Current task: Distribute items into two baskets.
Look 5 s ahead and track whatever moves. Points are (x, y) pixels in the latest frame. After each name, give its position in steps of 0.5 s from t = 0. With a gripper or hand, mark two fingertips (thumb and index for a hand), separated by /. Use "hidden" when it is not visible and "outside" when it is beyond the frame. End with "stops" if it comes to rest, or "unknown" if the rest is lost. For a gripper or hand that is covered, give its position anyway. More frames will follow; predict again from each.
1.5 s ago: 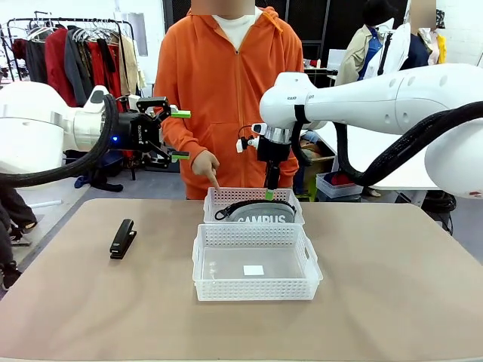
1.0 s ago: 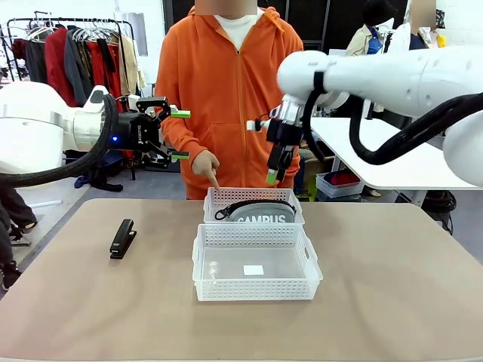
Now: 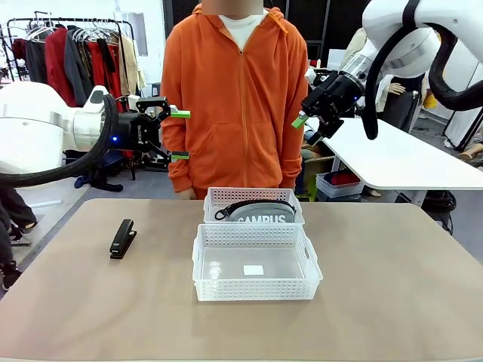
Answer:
hand on the left: (195, 204)/(189, 213) (194, 205)/(188, 214) (193, 206)/(187, 215) (193, 206)/(188, 215) (194, 206)/(189, 215) (195, 205)/(189, 214) (179, 198)/(169, 212) (163, 191)/(149, 210) (154, 186)/(137, 207) (155, 185)/(139, 206) (156, 184)/(141, 204)
robot's left gripper: (190, 117)/(189, 153) (190, 117)/(189, 153) (190, 117)/(189, 153) (190, 117)/(189, 153) (190, 117)/(189, 153) (190, 117)/(189, 153) (190, 117)/(189, 153) (190, 117)/(189, 153) (190, 117)/(189, 153) (190, 118)/(189, 154) (177, 141)/(163, 170)
robot's right gripper: (310, 144)/(295, 127) (311, 146)/(296, 127) (334, 133)/(322, 104) (345, 139)/(342, 104) (351, 139)/(352, 104) stops

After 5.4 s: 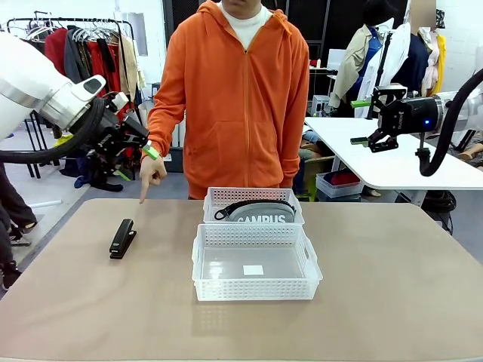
black stapler: (123, 238) (123, 238) (123, 238) (123, 238) (123, 238) (123, 238) (123, 238) (123, 238) (120, 233) (115, 227) (111, 220)
robot's left gripper: (156, 158)/(133, 176) (136, 171)/(105, 175) (139, 180)/(107, 181) (136, 182)/(103, 181) (133, 208)/(99, 204) (137, 223)/(105, 219) (141, 230)/(110, 227) (141, 236)/(110, 234) (132, 239)/(115, 238) (128, 238)/(118, 238) (120, 222)/(108, 221)

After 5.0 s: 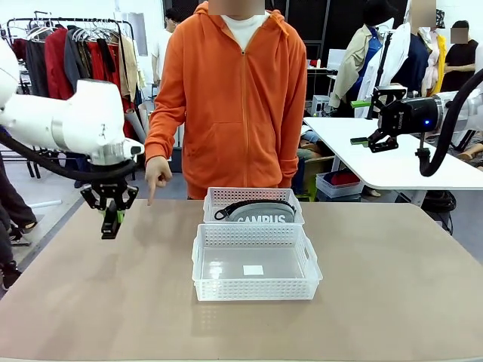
black stapler: (111, 220) (103, 183) (94, 145) (94, 130) (95, 133) (95, 133) (95, 133) (95, 133) (99, 131) (117, 125) (135, 118)
hand on the left: (162, 184)/(149, 205) (168, 179)/(160, 198) (173, 175)/(171, 191) (188, 181)/(186, 188) (202, 186)/(201, 192) (215, 150)/(218, 162) (219, 163)/(221, 181) (224, 176)/(224, 200) (227, 186)/(226, 216) stops
robot's left gripper: (120, 222)/(108, 221) (111, 184)/(99, 183) (108, 145)/(95, 145) (108, 131)/(95, 131) (108, 134)/(96, 134) (108, 134)/(96, 134) (108, 134)/(96, 134) (108, 134)/(96, 134) (108, 134)/(96, 134) (117, 134)/(105, 132) (143, 119)/(136, 115)

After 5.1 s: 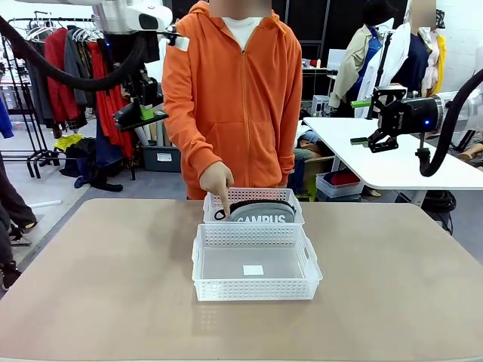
black stapler: (139, 117) (168, 112) (173, 112) (199, 132) (230, 157) (261, 181) (268, 187) (266, 199) (263, 219) (261, 239) (258, 255)
robot's left gripper: (149, 118)/(143, 113) (177, 116)/(175, 110) (179, 117)/(178, 111) (191, 121)/(189, 115) (249, 152)/(248, 146) (272, 187)/(271, 181) (273, 191)/(272, 184) (269, 201)/(268, 194) (267, 223)/(266, 217) (266, 246)/(264, 240) (262, 260)/(261, 253)

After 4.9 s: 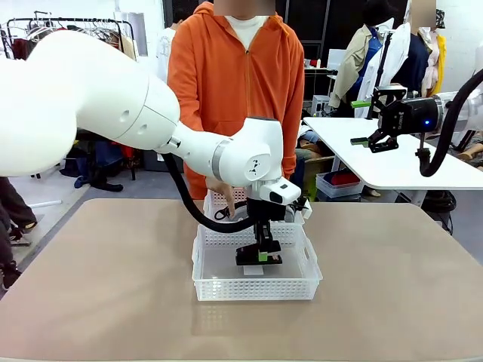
hand on the left: (232, 190)/(232, 216) (229, 188)/(229, 215) (226, 187)/(225, 214) (222, 184)/(222, 211) (215, 179)/(215, 203) (209, 175)/(210, 197) (204, 172)/(207, 191) (180, 171)/(183, 180) (185, 197)/(180, 207) (182, 204)/(177, 213) (182, 204)/(177, 213)
robot's left gripper: (263, 259)/(261, 252) (260, 264)/(257, 256) (260, 264)/(256, 247) (261, 262)/(255, 242) (260, 260)/(255, 240) (261, 261)/(255, 241) (261, 261)/(255, 241) (259, 260)/(253, 241) (260, 242)/(248, 229) (261, 222)/(240, 223) (260, 222)/(239, 223)

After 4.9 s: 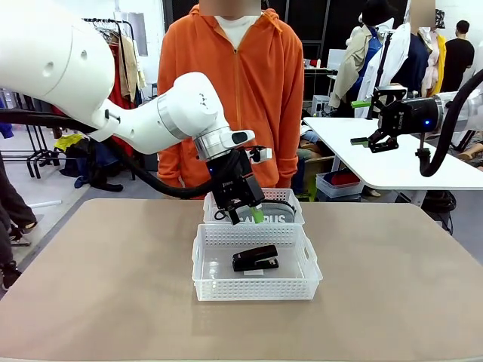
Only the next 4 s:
robot's left gripper: (260, 222)/(238, 223) (259, 216)/(236, 221) (234, 157)/(216, 183) (179, 123)/(174, 158) (157, 110)/(159, 146) (152, 100)/(157, 137) stops

